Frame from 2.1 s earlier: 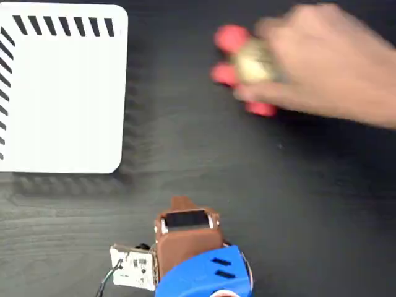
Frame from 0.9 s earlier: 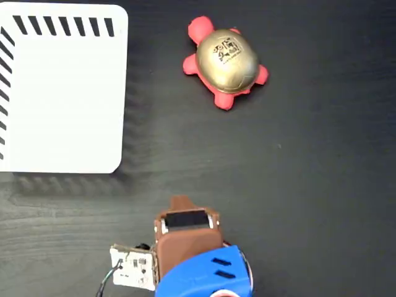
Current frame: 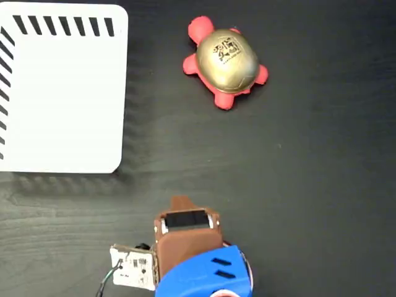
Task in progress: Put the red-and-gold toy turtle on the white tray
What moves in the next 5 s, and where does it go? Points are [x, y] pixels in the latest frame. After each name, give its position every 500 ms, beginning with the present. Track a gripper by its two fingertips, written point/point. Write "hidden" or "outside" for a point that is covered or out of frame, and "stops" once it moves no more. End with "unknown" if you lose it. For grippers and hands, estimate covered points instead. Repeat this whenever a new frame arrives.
robot gripper: [176, 197]/[184, 197] [176, 197]/[184, 197] [176, 197]/[184, 197] [173, 198]/[181, 198] [175, 152]/[183, 148] [181, 81]/[189, 74] [186, 35]/[197, 23] [187, 56]/[214, 33] [189, 76]/[232, 43] [192, 84]/[236, 47] [197, 83]/[240, 49]

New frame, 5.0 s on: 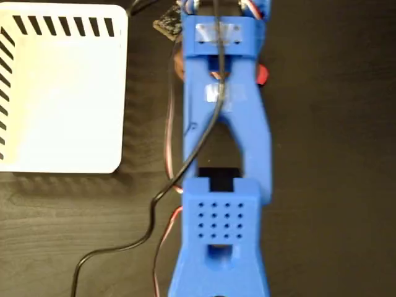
red-and-gold toy turtle: [225, 62] [225, 64] [224, 66] [238, 50] [147, 49] [54, 49] [53, 63] [54, 76] [54, 76] [59, 77] [77, 81]
robot gripper: [197, 83]/[240, 49] [202, 81]/[242, 51] [207, 80]/[244, 51] [221, 68]/[257, 31] [136, 71]/[161, 25] [51, 75]/[65, 21] [52, 89]/[62, 35] [54, 101]/[59, 51] [54, 101]/[59, 51] [56, 106]/[58, 51] [60, 114]/[53, 46]

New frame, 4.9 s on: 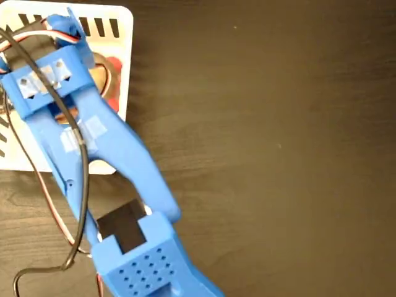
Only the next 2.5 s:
robot gripper: [61, 119]/[54, 51] [57, 98]/[50, 32] [104, 78]/[104, 47] [160, 112]/[169, 110] [174, 176]/[184, 174] [173, 198]/[182, 197]

